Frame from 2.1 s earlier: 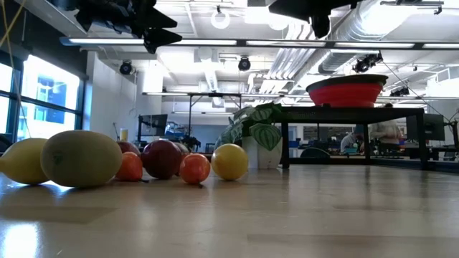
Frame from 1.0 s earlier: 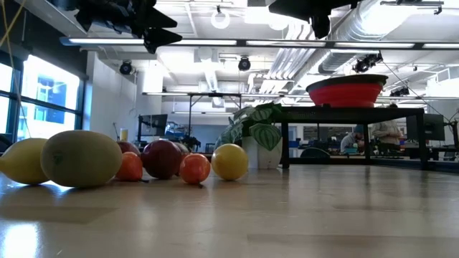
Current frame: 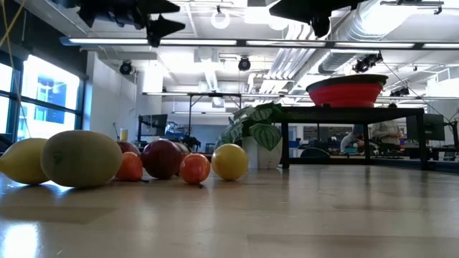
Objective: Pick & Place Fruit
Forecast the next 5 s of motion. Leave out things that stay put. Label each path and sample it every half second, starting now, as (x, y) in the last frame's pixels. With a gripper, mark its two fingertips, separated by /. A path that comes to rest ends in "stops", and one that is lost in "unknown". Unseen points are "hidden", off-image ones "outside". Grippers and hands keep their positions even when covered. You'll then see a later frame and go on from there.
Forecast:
robot's left gripper: (185, 25)/(180, 9) (183, 29)/(176, 12) (174, 15)/outside (159, 17)/outside (152, 22)/outside (129, 56)/(124, 38) (135, 72)/(129, 57) (128, 100)/(116, 85) (118, 129)/(105, 114) (126, 134)/(114, 119) (128, 143)/(116, 129)

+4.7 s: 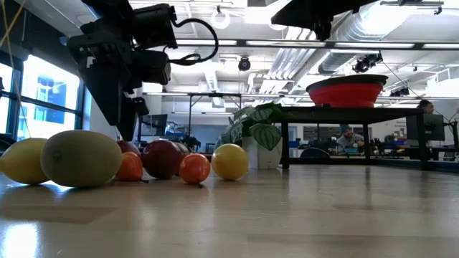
robot's left gripper: (126, 136)/(113, 122) (125, 149)/(113, 134) (124, 154)/(110, 141) (124, 154)/(110, 141) (124, 153)/(109, 139) (127, 153)/(112, 138) (129, 154)/(116, 142) (131, 155)/(117, 144) (127, 167)/(114, 156) stops

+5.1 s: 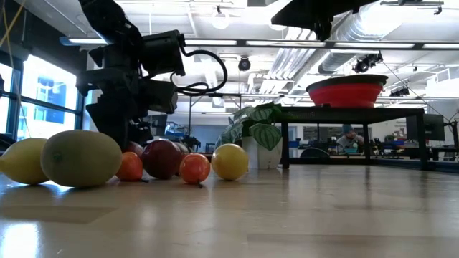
dark red apple: (129, 156) (131, 154) (179, 68) (217, 0) hidden hidden hidden hidden hidden hidden hidden
robot's left gripper: (126, 166)/(116, 157) (130, 164)/(120, 155) (167, 103)/(158, 87) outside outside outside outside outside outside stops
robot's right gripper: (270, 21)/(270, 21) (270, 18)/(270, 18) outside outside outside outside outside outside outside outside outside

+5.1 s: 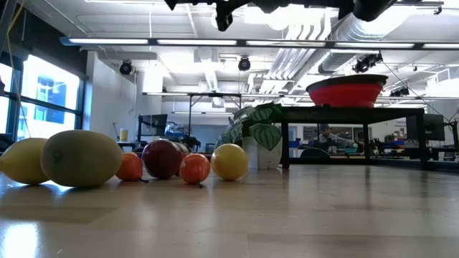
robot's left gripper: outside outside outside (251, 1)/outside (251, 2)/outside (251, 6)/outside (251, 12)/outside (251, 13)/outside (253, 14)/outside (241, 26)/(243, 3) (220, 33)/(225, 16)
robot's right gripper: outside outside outside outside outside outside outside outside outside (246, 1)/outside (271, 26)/(283, 20)

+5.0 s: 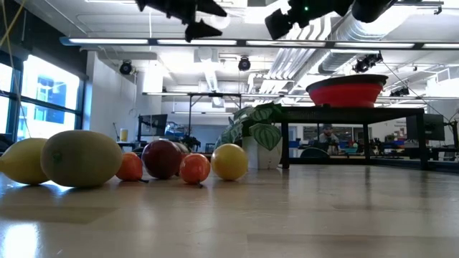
dark red apple: hidden hidden hidden (325, 40) (331, 43) (318, 52) (320, 57) (341, 85) hidden hidden hidden
robot's left gripper: (220, 33)/(225, 16) (209, 38)/(212, 21) (208, 39)/(212, 23) (207, 41)/(211, 25) (206, 43)/(210, 27) (205, 45)/(209, 29) stops
robot's right gripper: (271, 26)/(283, 20) (303, 44)/(316, 36) (318, 48)/(332, 39) (318, 49)/(333, 41) (324, 50)/(340, 43) (308, 57)/(323, 54) (311, 64)/(326, 61) (333, 86)/(348, 84) (332, 87)/(350, 84) (331, 84)/(347, 81) (321, 74)/(325, 73)

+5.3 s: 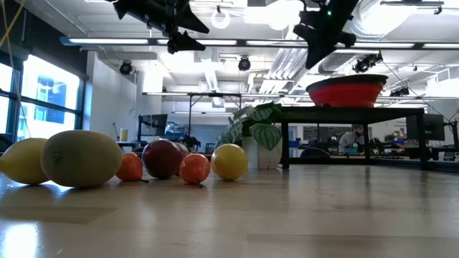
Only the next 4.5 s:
robot's left gripper: (204, 48)/(207, 32) (204, 47)/(207, 32) (203, 48)/(206, 34) (208, 53)/(208, 37) (184, 46)/(187, 34) (173, 38)/(174, 25) stops
robot's right gripper: (308, 68)/(308, 68) (288, 52)/(288, 52) (254, 32)/(254, 32) (248, 36)/(248, 36) (247, 32)/(247, 32) (244, 22)/(244, 22) stops

